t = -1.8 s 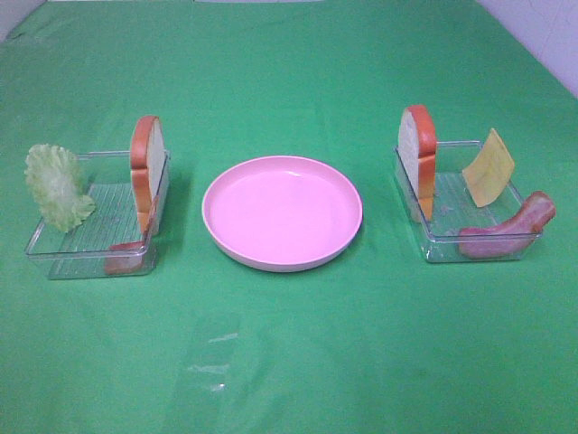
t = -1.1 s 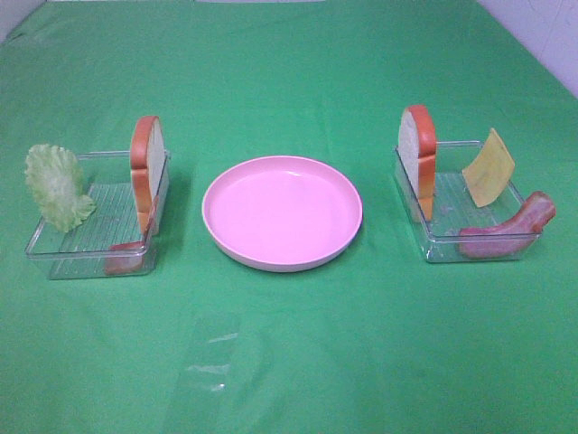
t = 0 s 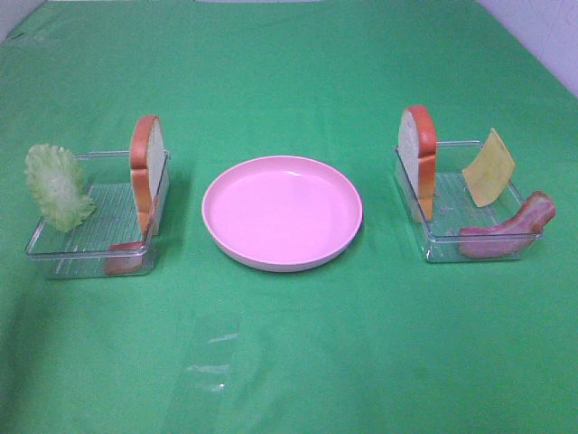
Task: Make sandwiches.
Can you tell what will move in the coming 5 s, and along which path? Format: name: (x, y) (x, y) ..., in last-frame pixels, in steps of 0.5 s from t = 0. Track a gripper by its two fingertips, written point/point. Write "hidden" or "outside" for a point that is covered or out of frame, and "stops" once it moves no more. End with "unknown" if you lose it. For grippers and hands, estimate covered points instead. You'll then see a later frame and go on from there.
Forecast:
white bread slice: (148, 172) (148, 172) (148, 172) (148, 172) (148, 172) (148, 172) (148, 172) (145, 174) (139, 162) (146, 96) (205, 79)
left gripper: outside outside outside (75, 117)/(160, 114) (104, 147)/(183, 137) (115, 162)/(183, 154) (127, 168)/(174, 161) (131, 169)/(159, 165) (127, 153)/(150, 150) (133, 82)/(155, 77) (190, 65)/(211, 58)

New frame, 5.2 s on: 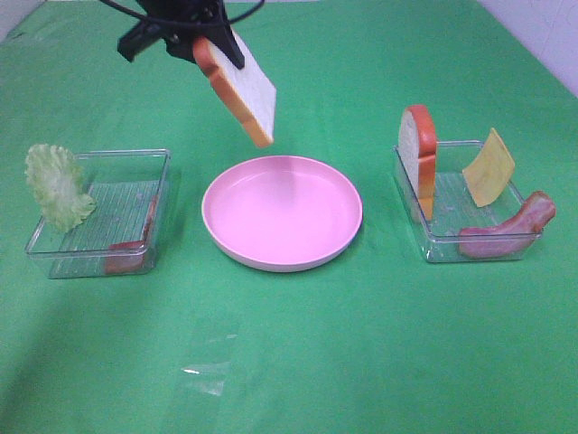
white bread slice: (238, 88) (310, 191) (309, 190) (293, 193) (279, 205) (274, 212) stops
left gripper: (222, 75)/(242, 68) (295, 178)/(315, 172) (295, 179)/(315, 173) (259, 173)/(323, 163) (221, 113)/(301, 106) (157, 44)/(243, 39) (83, 46)/(176, 42) (32, 60)/(127, 56) (0, 68)/(86, 61) (0, 85)/(67, 74) (8, 136)/(81, 119)

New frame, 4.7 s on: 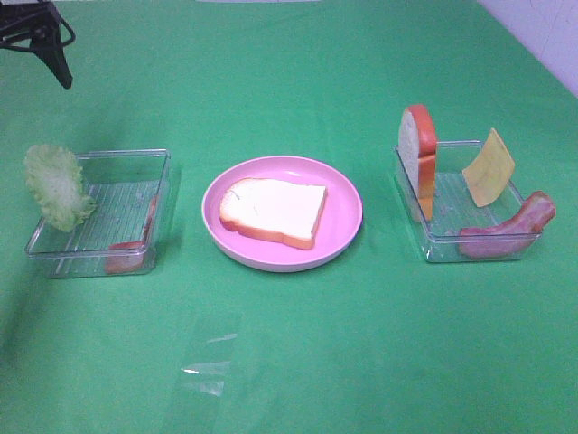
green lettuce leaf: (58, 187) (58, 187) (60, 188) (62, 189) (75, 179) (135, 119) (242, 129) (289, 166) (288, 192) (287, 206) (286, 206)
left gripper: (0, 101)/(69, 88) (15, 166)/(92, 146) (31, 172)/(85, 159) (48, 175)/(75, 169) (72, 163)/(79, 160) (133, 101)/(139, 99) (241, 110)/(247, 107) (286, 150)/(292, 148) (281, 179)/(287, 177) (259, 177)/(280, 176) (216, 141)/(271, 139)

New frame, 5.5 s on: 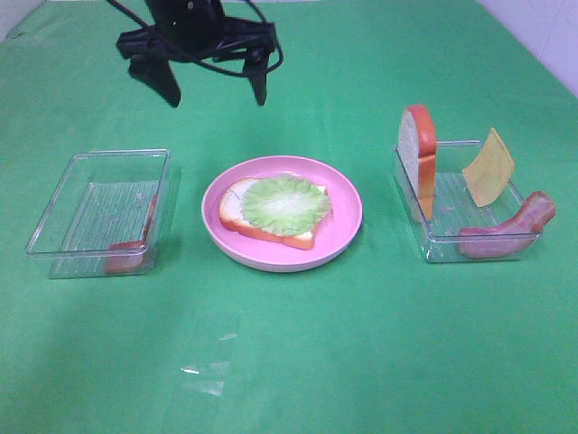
bacon strip: (137, 242) (137, 242) (137, 242) (137, 242) (137, 242) (137, 242) (137, 242) (137, 242) (136, 242) (151, 219) (181, 169)
left gripper: (175, 107)/(262, 105) (102, 192)/(199, 199) (88, 213)/(186, 221) (88, 215)/(186, 222) (90, 211)/(187, 213) (93, 226)/(189, 229) (111, 227)/(175, 228) (134, 226)/(159, 226) (143, 225)/(154, 226) (157, 201)/(165, 202) (183, 151)/(190, 150)

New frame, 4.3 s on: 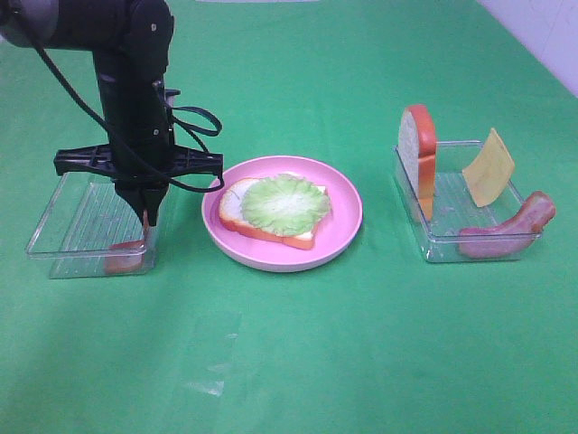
bacon strip: (136, 242) (167, 192) (197, 142) (229, 121) (264, 157) (299, 194) (292, 200) (282, 204) stops
left gripper: (145, 225)/(154, 226) (171, 174)/(178, 174) (196, 123)/(203, 123) (222, 103)/(228, 102) (247, 142)/(254, 140) (273, 182)/(279, 179) (248, 154)/(285, 148) (221, 121)/(289, 111) (123, 115)/(172, 113) (8, 116)/(25, 123) outside

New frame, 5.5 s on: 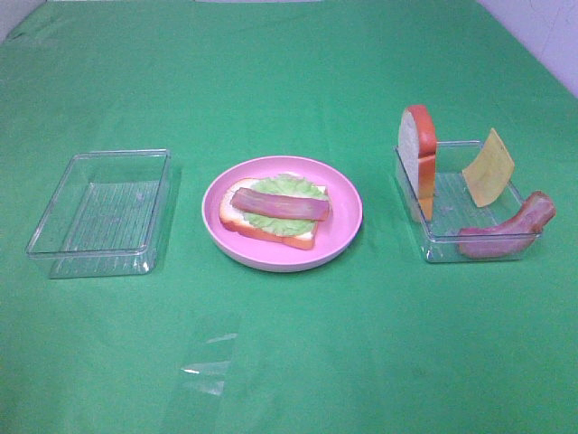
right gripper: outside outside outside outside outside outside outside outside outside (528, 169)/(576, 170) (528, 183)/(576, 188)

